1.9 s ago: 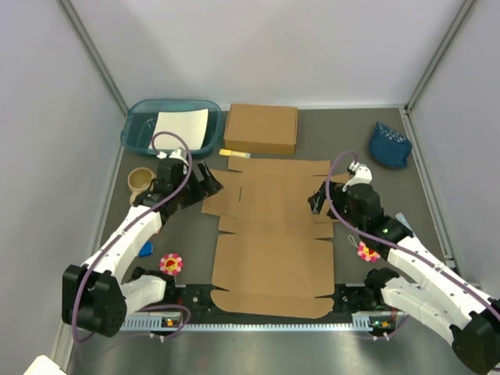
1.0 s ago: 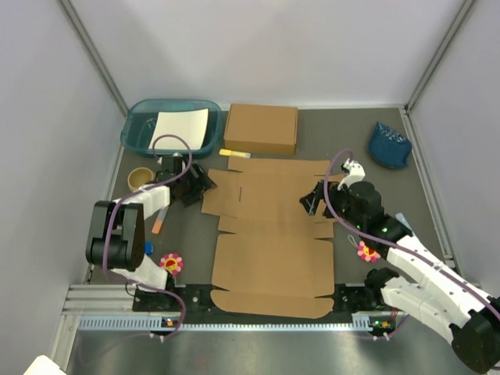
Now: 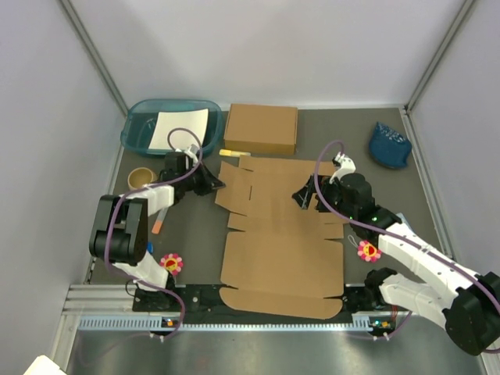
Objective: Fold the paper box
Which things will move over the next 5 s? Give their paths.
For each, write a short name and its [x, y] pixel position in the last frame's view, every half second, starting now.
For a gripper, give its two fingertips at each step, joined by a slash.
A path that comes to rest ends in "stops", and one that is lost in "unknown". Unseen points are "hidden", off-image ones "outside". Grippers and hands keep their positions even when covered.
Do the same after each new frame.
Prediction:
brown cardboard box blank: [284, 235] [274, 248] [273, 248] [273, 248] [273, 248] [274, 249] [275, 253] [274, 263] [274, 272] [273, 275] [273, 276]
robot's left gripper: [224, 185]/[224, 185] [208, 202]/[215, 199] [218, 166]/[229, 162] [228, 167]/[238, 162] [222, 168]/[233, 164] [229, 174]/[235, 172] [237, 173]/[237, 173] [232, 188]/[232, 188] [228, 203]/[228, 203] stops
robot's right gripper: [293, 195]/[315, 195] [293, 195]/[315, 195] [294, 196]/[315, 196] [295, 198]/[316, 197] [295, 198]/[317, 198] [295, 198]/[317, 198] [297, 198]/[318, 198] [299, 186]/[322, 185] [287, 181]/[309, 175] [264, 182]/[277, 167] [249, 199]/[257, 185]

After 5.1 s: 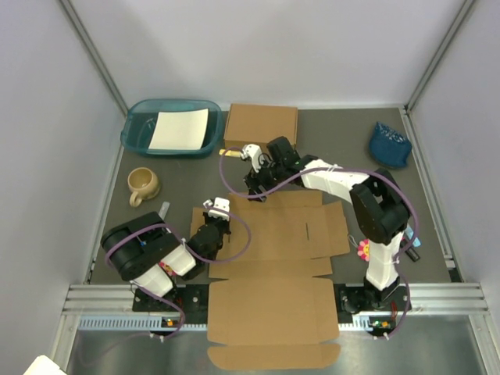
robot's left gripper: [226, 206]/[226, 206] [227, 206]/[227, 206] [225, 205]/[226, 205] [217, 185]/[224, 185] [218, 213]/[227, 213] [222, 232]/[232, 233] [217, 229]/[230, 229] [218, 230]/[231, 229] [236, 225]/[236, 225] [255, 236]/[255, 236] [257, 244]/[262, 246]
robot's right gripper: [248, 199]/[256, 185] [242, 206]/[248, 195] [247, 204]/[247, 202] [273, 191]/[273, 191] [287, 197]/[287, 197] [283, 200]/[283, 200] [285, 197]/[285, 197] stops

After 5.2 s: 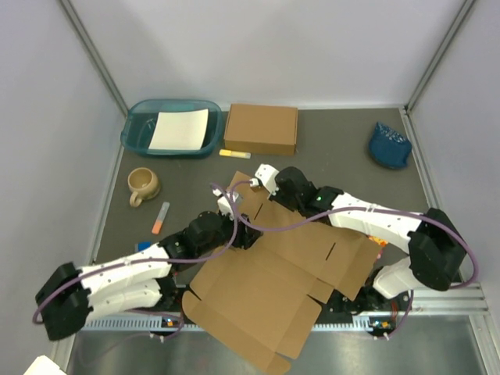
brown cardboard box blank: [277, 270] [277, 268] [278, 264] [280, 239] [283, 234] stops
robot's left gripper: [250, 226]/[262, 232] [206, 200]/[222, 197] [215, 188]/[229, 185] [221, 187]/[232, 185] [207, 186]/[218, 182] [214, 185]/[224, 182] [224, 174]/[235, 174] [228, 174]/[238, 175] [229, 171]/[240, 172] [230, 168]/[237, 169] [232, 163]/[241, 166]
robot's right gripper: [285, 193]/[285, 193] [286, 192]/[286, 192] [284, 190]/[284, 190] [278, 171]/[278, 171] [277, 175]/[277, 175] [278, 178]/[278, 178] [279, 178]/[279, 178] [282, 172]/[282, 172] stops

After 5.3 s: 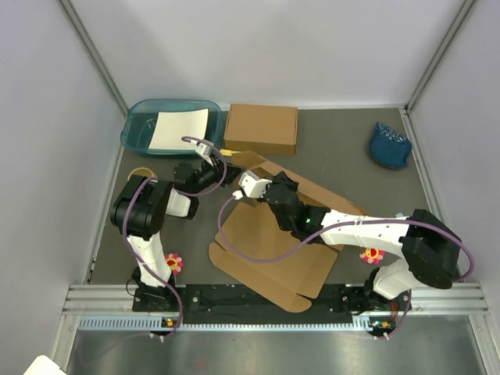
brown cardboard box blank: [285, 230] [285, 234] [285, 236] [285, 237] [286, 237] [287, 237] stops
robot's left gripper: [241, 166]/[243, 167] [244, 175]/[244, 175] [250, 182]/[250, 182] [251, 187]/[251, 187] [257, 189]/[257, 189] [258, 192]/[258, 192] [257, 192]/[257, 192] [259, 194]/[259, 194] [255, 203]/[258, 204] [240, 193]/[243, 194] [222, 186]/[229, 186]
robot's right gripper: [281, 173]/[281, 173] [284, 173]/[284, 173] [288, 172]/[288, 172] [287, 173]/[287, 173] [288, 174]/[289, 174] [286, 180]/[289, 176] [289, 182]/[292, 178] [294, 181]/[295, 180] stops

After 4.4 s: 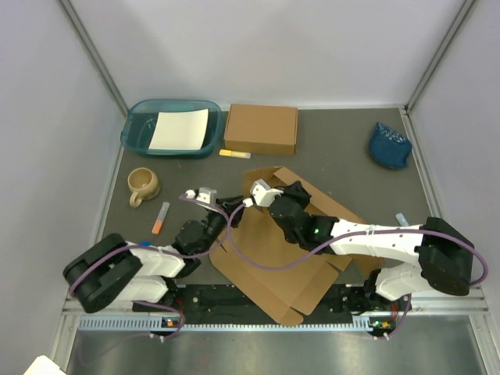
brown cardboard box blank: [289, 241] [288, 241] [288, 241] [288, 241] [288, 241] [291, 249] [288, 251] [286, 252] [286, 252] [288, 251] [293, 251]
robot's left gripper: [243, 196]/[247, 197] [222, 188]/[228, 188] [228, 184]/[239, 187] [242, 178]/[251, 181] [252, 180]/[252, 180] [253, 190]/[253, 190] [261, 196]/[261, 196] [263, 200]/[263, 200] [260, 200]/[260, 200] [259, 200]/[259, 200] [257, 203]/[257, 203]
robot's right gripper: [297, 183]/[297, 182] [296, 184]/[296, 183] [295, 184]/[295, 184] [295, 185]/[295, 184] [295, 185]/[295, 184] [296, 185]/[296, 185] [299, 188]/[299, 188] [300, 192]/[301, 190] [300, 199]/[304, 192] [303, 196]/[309, 188] [310, 192]/[317, 184]

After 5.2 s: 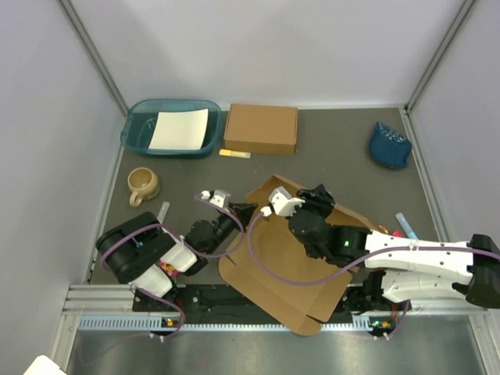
brown cardboard box blank: [295, 252] [292, 247] [289, 242] [286, 239] [283, 236] stops
robot's left gripper: [257, 204]/[257, 204] [256, 204]/[256, 204] [256, 194]/[256, 194] [248, 179]/[248, 179] [250, 189]/[250, 189] [253, 193]/[255, 193] [242, 188]/[246, 190] [228, 180]/[233, 181] [217, 168]/[233, 170] [231, 170]/[241, 172] [244, 180]/[244, 180]
robot's right gripper: [313, 192]/[320, 184] [318, 193]/[320, 191] [315, 194]/[315, 194] [308, 187]/[308, 187] [305, 187]/[305, 187] stops

